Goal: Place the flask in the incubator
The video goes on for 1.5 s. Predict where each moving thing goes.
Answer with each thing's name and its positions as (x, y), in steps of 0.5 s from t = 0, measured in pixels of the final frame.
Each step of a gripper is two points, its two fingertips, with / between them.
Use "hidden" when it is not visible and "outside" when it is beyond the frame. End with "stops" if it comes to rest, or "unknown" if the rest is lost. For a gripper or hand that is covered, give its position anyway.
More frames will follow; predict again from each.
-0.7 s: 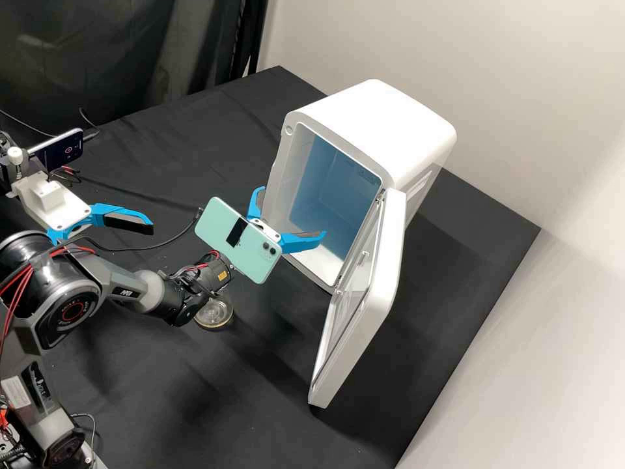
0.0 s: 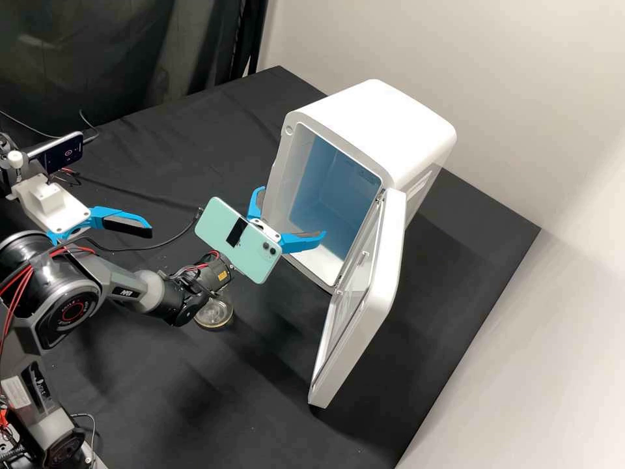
robot's left gripper: (63, 278)/(146, 226) (71, 273)/(148, 221) (71, 254)/(143, 210) (67, 254)/(139, 211)

